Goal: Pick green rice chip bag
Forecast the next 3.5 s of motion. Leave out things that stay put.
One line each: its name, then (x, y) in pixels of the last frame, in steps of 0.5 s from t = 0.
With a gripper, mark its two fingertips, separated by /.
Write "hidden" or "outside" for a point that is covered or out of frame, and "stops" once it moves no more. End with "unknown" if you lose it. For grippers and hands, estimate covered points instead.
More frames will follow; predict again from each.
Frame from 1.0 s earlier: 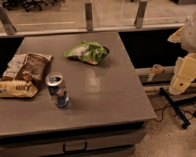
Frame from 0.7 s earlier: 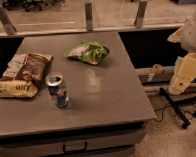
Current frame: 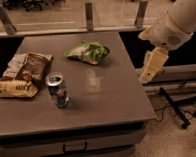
robot gripper: (142, 81)/(139, 37) (116, 73)/(120, 34) (98, 63)/(106, 35) (89, 58)/(98, 40) (89, 57)/(96, 43) (90, 55)/(94, 45) (92, 51)/(95, 45) (93, 48)/(95, 43)

